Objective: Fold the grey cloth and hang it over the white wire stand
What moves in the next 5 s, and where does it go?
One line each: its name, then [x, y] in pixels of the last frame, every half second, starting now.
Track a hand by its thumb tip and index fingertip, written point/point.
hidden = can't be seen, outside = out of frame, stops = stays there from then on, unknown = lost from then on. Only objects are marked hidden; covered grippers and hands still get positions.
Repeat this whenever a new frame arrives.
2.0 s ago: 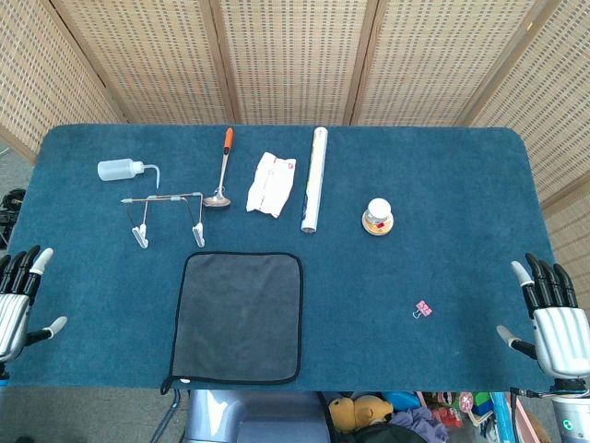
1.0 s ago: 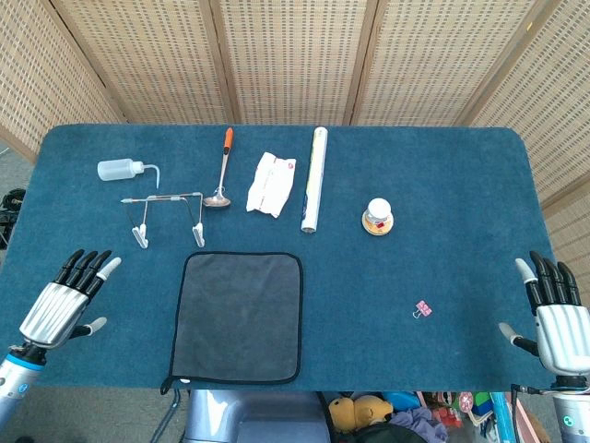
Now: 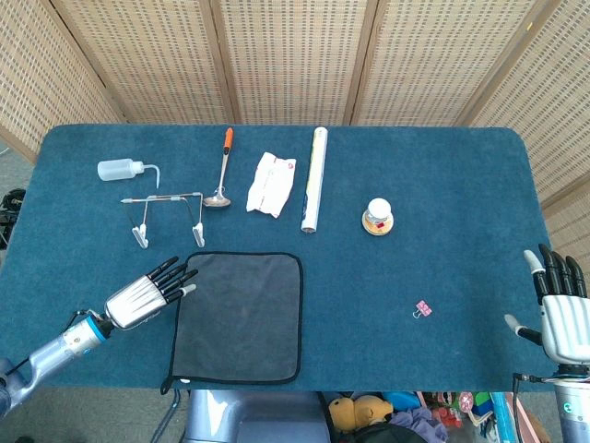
grey and blue cloth: [238, 317] [238, 317] [238, 317] [238, 317] [238, 317] [238, 317] [241, 317] [251, 317] [260, 316] [269, 316] [272, 317]
left robot hand: [166, 312]/[195, 287] [178, 309]/[201, 291] [188, 307]/[206, 295] [194, 306]/[206, 299] [198, 306]/[205, 303] [200, 307]/[204, 305] [214, 306]/[218, 304] [239, 302]/[244, 298] [272, 300]/[277, 296] [294, 304]/[311, 296] [297, 309]/[337, 289]

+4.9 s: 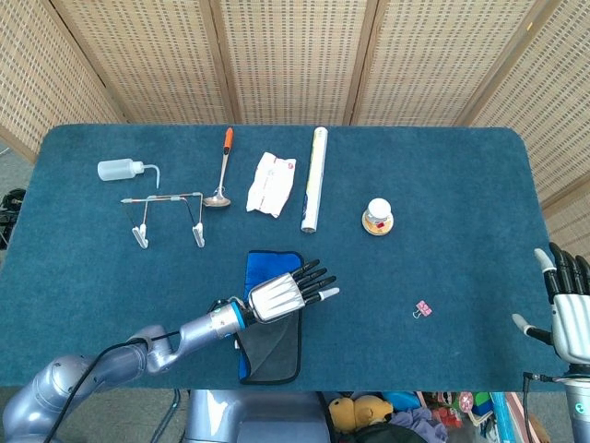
left robot hand: [300, 309]/[338, 290] [288, 307]/[330, 283] [225, 328]/[260, 306] [214, 340]/[247, 319] [223, 339]/[253, 320] [231, 335]/[254, 319] [238, 332]/[255, 320] [252, 330]/[263, 323] [280, 341]/[287, 337] [303, 357]/[309, 354] [310, 359]/[324, 353]
right robot hand: [513, 315]/[537, 250] [511, 317]/[532, 251] [508, 319]/[528, 253] [508, 319]/[528, 253] [507, 319]/[527, 253] [506, 318]/[526, 253] [505, 319]/[525, 253] [505, 319]/[525, 253] [507, 319]/[527, 253] stops

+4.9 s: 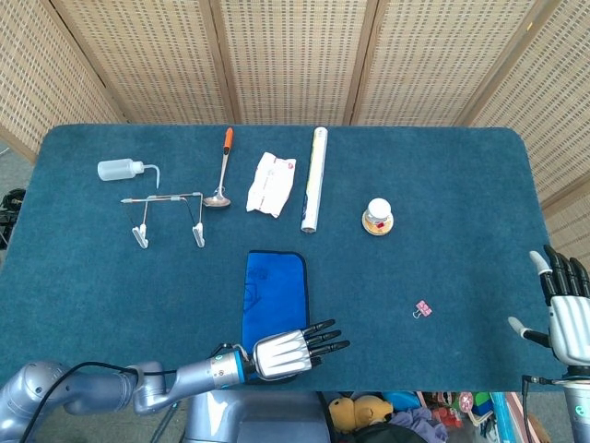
grey and blue cloth: [276, 317] [276, 318] [277, 318] [277, 318] [277, 318] [277, 318] [277, 318] [277, 320] [277, 322] [276, 320] [272, 301]
left robot hand: [313, 364]/[321, 362] [298, 341]/[335, 317] [275, 296]/[311, 261] [257, 268]/[279, 233] [255, 264]/[270, 232] [255, 266]/[268, 239] [254, 267]/[266, 245] [252, 270]/[261, 253] [250, 273]/[257, 260] [252, 266]/[259, 253] [250, 247]/[255, 235]

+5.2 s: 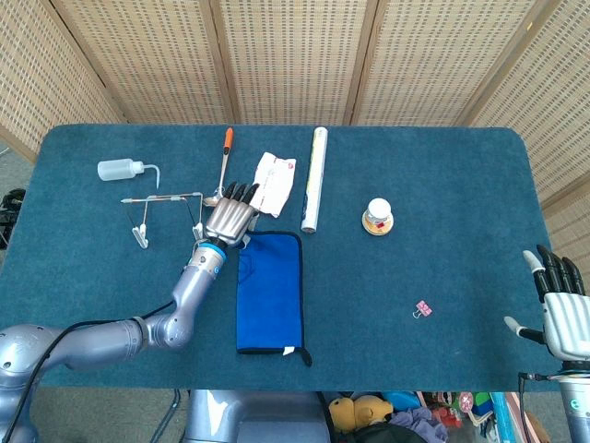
grey and blue cloth: [270, 293] [260, 243] [234, 191] [200, 176] [164, 167] [152, 178] [146, 190] [142, 212] [147, 219] [152, 221] [160, 218]
left robot hand: [248, 238]/[253, 227] [237, 199]/[241, 186] [201, 166]/[205, 150] [162, 148]/[165, 130] [127, 142]/[129, 125] [111, 157]/[114, 138] [102, 178]/[104, 160] [94, 210]/[99, 193] [103, 229]/[108, 214] [116, 247]/[126, 180] [87, 257]/[96, 190]
right robot hand: [505, 318]/[525, 252] [507, 318]/[526, 252] [505, 320]/[524, 254] [501, 321]/[517, 255] [497, 323]/[513, 257] [496, 325]/[512, 259] [496, 328]/[512, 260] [494, 333]/[510, 265] [494, 334]/[511, 267] stops

